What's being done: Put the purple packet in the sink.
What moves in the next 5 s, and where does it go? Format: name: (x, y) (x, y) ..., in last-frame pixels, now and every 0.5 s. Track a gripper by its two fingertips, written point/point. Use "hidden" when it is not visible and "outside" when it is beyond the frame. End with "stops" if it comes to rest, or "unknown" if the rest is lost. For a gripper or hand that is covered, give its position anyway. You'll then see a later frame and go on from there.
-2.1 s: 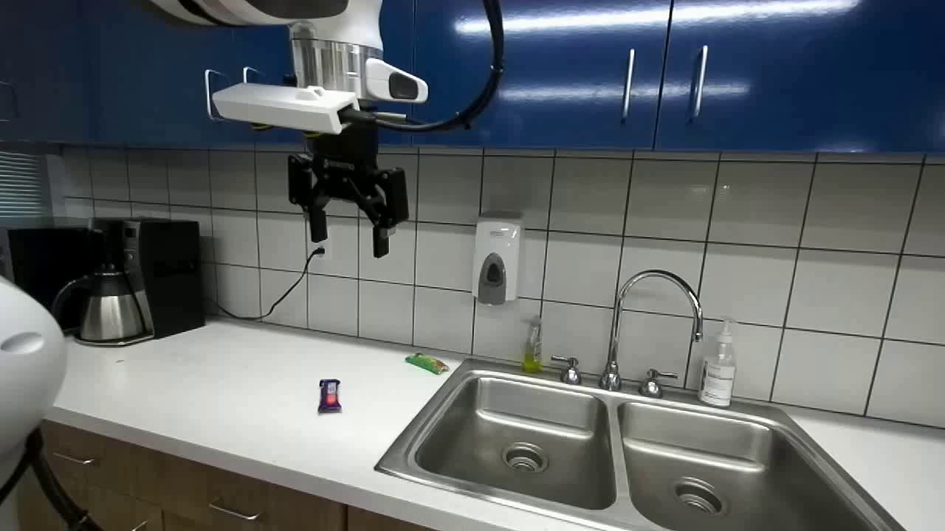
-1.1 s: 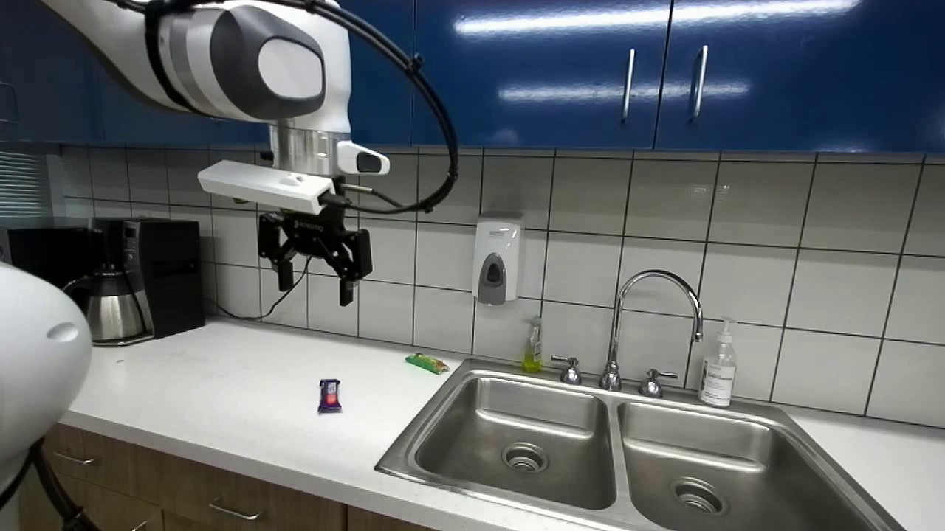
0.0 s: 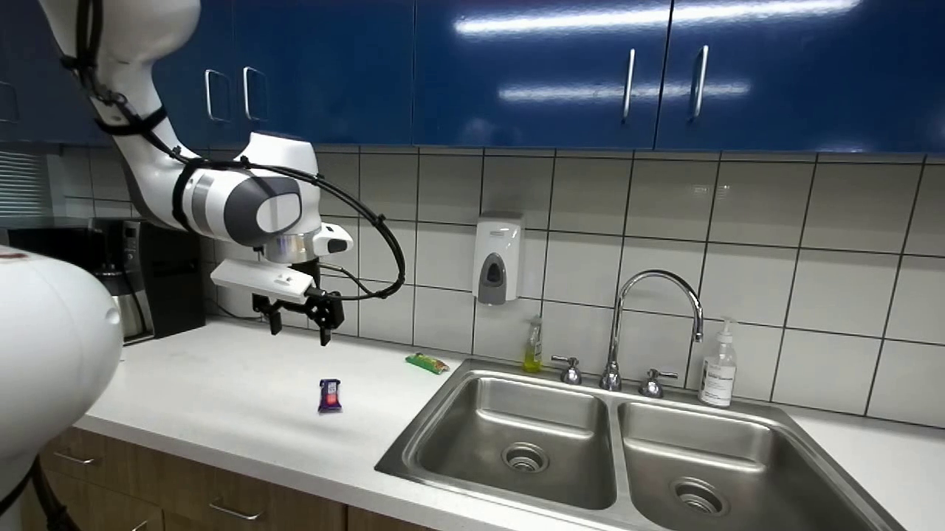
gripper: (325, 341)/(278, 333) (324, 346)/(281, 340) (333, 351)/(291, 348) (338, 360)/(295, 362) (330, 371)/(288, 375) (340, 377)/(300, 382) (356, 382)/(317, 389) (360, 387)/(322, 394) (356, 390)/(317, 398) (349, 391)/(310, 398) (347, 393)/(314, 400)

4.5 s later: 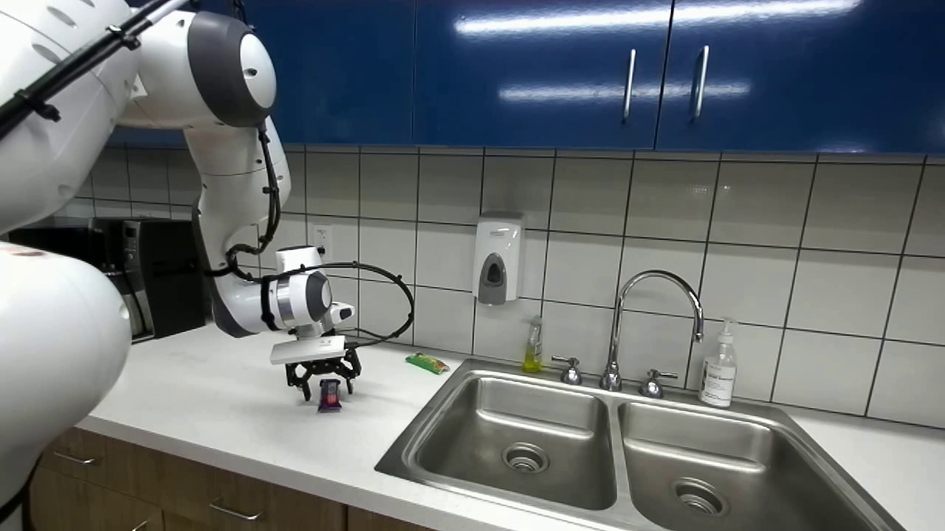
purple packet: (329, 395) (330, 395) (331, 395) (332, 394) (337, 377) (365, 359) (413, 354) (446, 367) (467, 391) (489, 415) (497, 439)
gripper: (349, 391)/(310, 398) (348, 392)/(313, 399) (339, 397)/(323, 401) (339, 397)/(324, 400) (342, 382)/(327, 384) (368, 354)/(353, 354) (418, 353)/(404, 352) (460, 364)/(446, 362) (478, 389)/(465, 385) (492, 424)/(479, 419) (496, 444)/(485, 438)

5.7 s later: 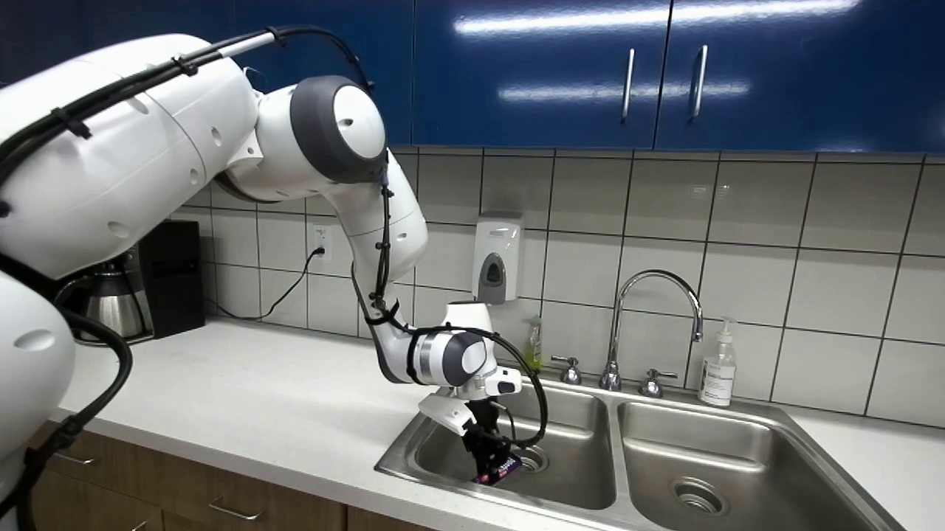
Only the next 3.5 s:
gripper: (495, 481)/(483, 474) (496, 487)/(485, 481) (497, 491)/(484, 484) (509, 483)/(483, 470) (508, 449)/(479, 434) (490, 416)/(456, 404) (456, 402)/(415, 391) (433, 393)/(388, 380)

